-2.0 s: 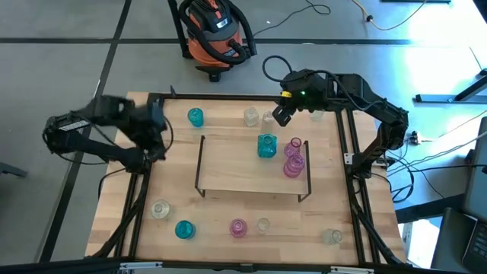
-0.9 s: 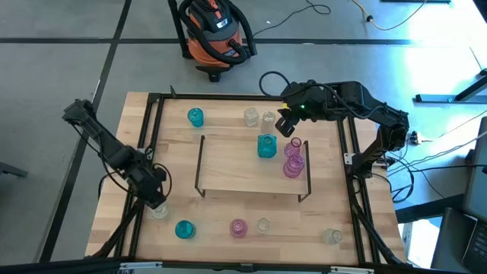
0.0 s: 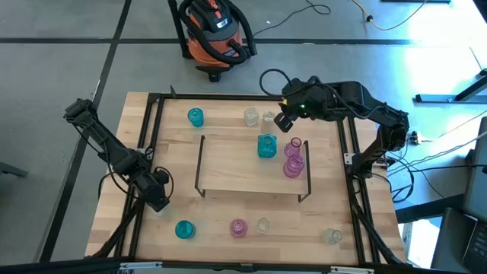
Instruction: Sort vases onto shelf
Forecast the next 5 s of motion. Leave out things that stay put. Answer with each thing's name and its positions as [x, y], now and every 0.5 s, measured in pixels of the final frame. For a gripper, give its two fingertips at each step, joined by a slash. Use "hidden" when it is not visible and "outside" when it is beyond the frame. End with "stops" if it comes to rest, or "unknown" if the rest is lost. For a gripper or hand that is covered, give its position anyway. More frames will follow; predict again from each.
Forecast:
clear round glass vase: [161, 209] [162, 209] [171, 194] [193, 169] [212, 148] [224, 146] [232, 146] [236, 148] stops
robot's left gripper: [155, 203]/[158, 205] [159, 206]/[160, 207] [162, 189]/[164, 190] [184, 149]/[185, 150] [203, 136]/[204, 137] [220, 133]/[221, 135] [226, 137]/[228, 140] [229, 137]/[231, 141] [231, 135]/[233, 140] [226, 136]/[229, 141] [231, 135]/[233, 140]
robot's right gripper: [280, 103]/[285, 98] [279, 90]/[285, 84] [271, 85]/[276, 80] [266, 83]/[271, 78] [273, 90]/[279, 84] [304, 86]/[310, 82] [314, 77]/[321, 74] stops

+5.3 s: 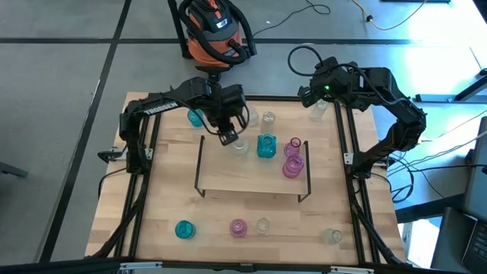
teal rounded glass vase: [196, 117] [196, 117] [196, 117] [196, 117] [198, 116] [198, 116] [196, 117] [198, 116] [212, 109] [229, 114] [235, 115]
robot's left gripper: [226, 127]/[229, 132] [202, 102]/[206, 106] [187, 109]/[191, 112] [191, 112]/[195, 115] [195, 109]/[199, 112] [196, 115]/[197, 115] [193, 113]/[194, 114] [191, 113]/[192, 113] [203, 104]/[204, 105] [224, 110]/[225, 111] [228, 110]/[228, 112]
robot's right gripper: [312, 80]/[319, 76] [311, 81]/[319, 77] [311, 81]/[318, 77] [311, 81]/[318, 77] [310, 82]/[318, 78] [310, 83]/[317, 79] [303, 84]/[310, 80] [246, 99]/[250, 92] [226, 110]/[230, 89] [231, 123]/[232, 103] [229, 126]/[229, 110]

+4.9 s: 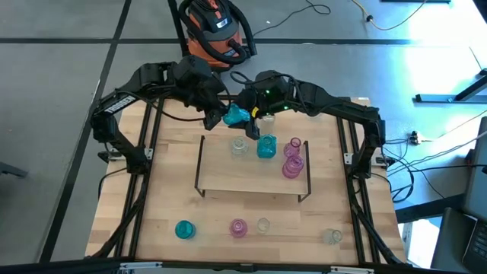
teal rounded glass vase: [235, 115] [235, 115] [230, 113] [229, 97] [248, 117] [276, 156] [261, 185] [252, 198] [245, 189] [239, 177] [238, 174]
robot's left gripper: [228, 110]/[228, 111] [228, 110]/[228, 112] [218, 91]/[219, 94] [202, 73]/[204, 76] [197, 74]/[199, 77] [201, 74]/[202, 77] [210, 87]/[211, 90] [215, 103]/[215, 106] [216, 110]/[217, 113] stops
robot's right gripper: [229, 126]/[229, 109] [228, 126]/[228, 111] [223, 122]/[224, 107] [221, 104]/[223, 88] [235, 129]/[241, 113] [277, 145]/[292, 136] [247, 184]/[260, 176] [242, 200]/[255, 190] [233, 182]/[247, 173] [226, 174]/[240, 167] [228, 173]/[242, 166]

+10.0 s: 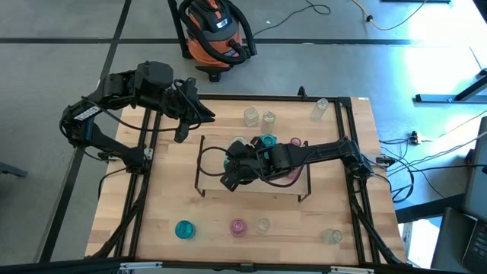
teal rounded glass vase: [234, 165] [234, 166] [232, 166] [233, 168] [243, 172] [255, 175] stops
robot's left gripper: [215, 117]/[215, 120] [215, 117]/[215, 120] [215, 117]/[215, 120] [215, 117]/[215, 120] [214, 118]/[214, 121] [214, 118]/[214, 121] [214, 118]/[214, 121] [215, 117]/[214, 121] [215, 117]/[214, 121] [212, 134]/[211, 137] [242, 164]/[242, 164]
robot's right gripper: [227, 163]/[235, 154] [227, 168]/[235, 159] [227, 167]/[233, 161] [228, 172]/[232, 167] [241, 176]/[246, 172] [252, 178]/[258, 175] [251, 177]/[257, 174] [249, 175]/[258, 170] [250, 173]/[261, 167] [259, 148]/[270, 144] [287, 132]/[296, 122]

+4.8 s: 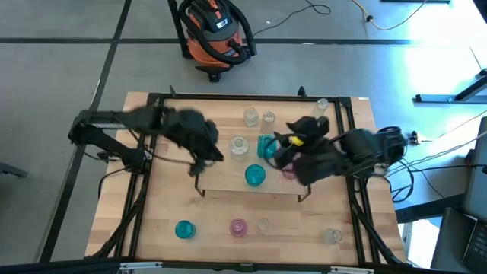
teal rounded glass vase: [255, 175] [255, 175] [256, 175] [259, 172] [262, 170] [269, 170] stops
robot's left gripper: [224, 159]/[223, 161] [245, 182]/[245, 182] [247, 180]/[247, 180] [249, 175]/[249, 175] [252, 172]/[252, 172] [257, 171]/[257, 171] [239, 172]/[240, 172] [186, 222]/[186, 222] [174, 219]/[180, 228] [178, 220]/[184, 229] [180, 222]/[185, 227]
robot's right gripper: [275, 132]/[285, 125] [304, 123]/[313, 111] [307, 121]/[315, 110] [307, 121]/[315, 110] [307, 120]/[315, 110] [306, 123]/[314, 112] [306, 124]/[313, 113] [300, 129]/[308, 118] [298, 134]/[306, 123] stops

